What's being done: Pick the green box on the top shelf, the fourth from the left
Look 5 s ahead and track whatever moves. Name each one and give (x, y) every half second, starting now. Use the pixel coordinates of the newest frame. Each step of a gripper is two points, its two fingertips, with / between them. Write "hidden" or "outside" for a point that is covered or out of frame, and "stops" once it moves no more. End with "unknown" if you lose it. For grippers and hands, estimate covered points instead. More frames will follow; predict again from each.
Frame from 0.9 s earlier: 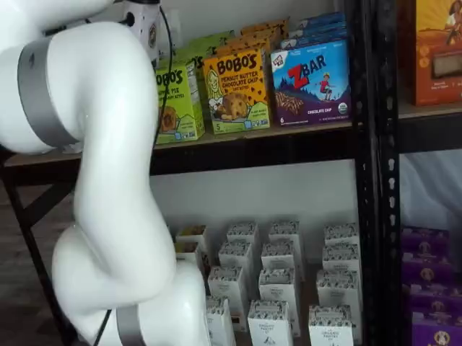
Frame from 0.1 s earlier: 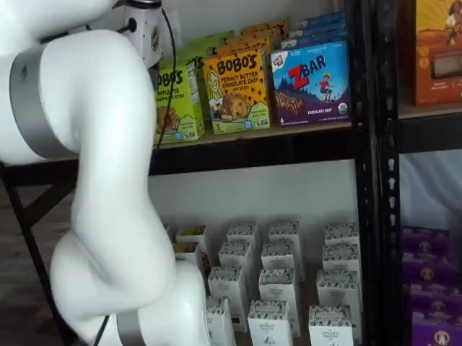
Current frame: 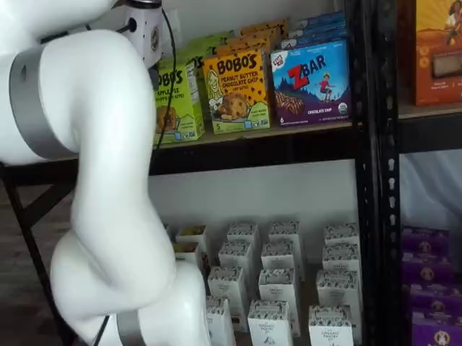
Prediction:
robot gripper: (137, 92)/(155, 87) (130, 94)/(151, 88) (124, 89)/(148, 83) (124, 84)/(147, 78) (128, 79)/(149, 73) (137, 76)/(157, 70) (145, 77)/(164, 71) (153, 77)/(170, 71) (158, 79)/(174, 73) stops

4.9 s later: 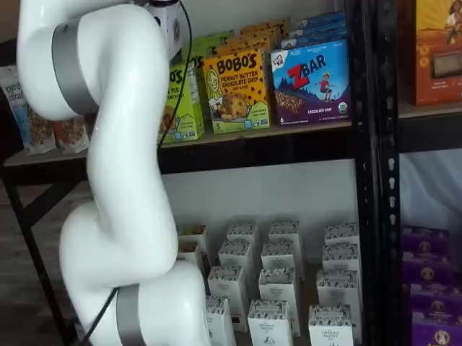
green Bobo's apple pie box: (174, 103) (174, 103) (174, 103) (173, 103) (173, 103) (173, 103) (172, 102) (171, 101) (170, 100) (167, 100) (165, 101)
robot gripper: (158, 80)/(174, 74) (157, 79)/(174, 73) (159, 78)/(173, 73) (161, 78)/(173, 73) (163, 78)/(173, 73) (163, 78)/(172, 73) (163, 77)/(172, 72) (162, 76)/(171, 71) (160, 74)/(170, 69) (158, 73)/(167, 68) (155, 72)/(164, 67)

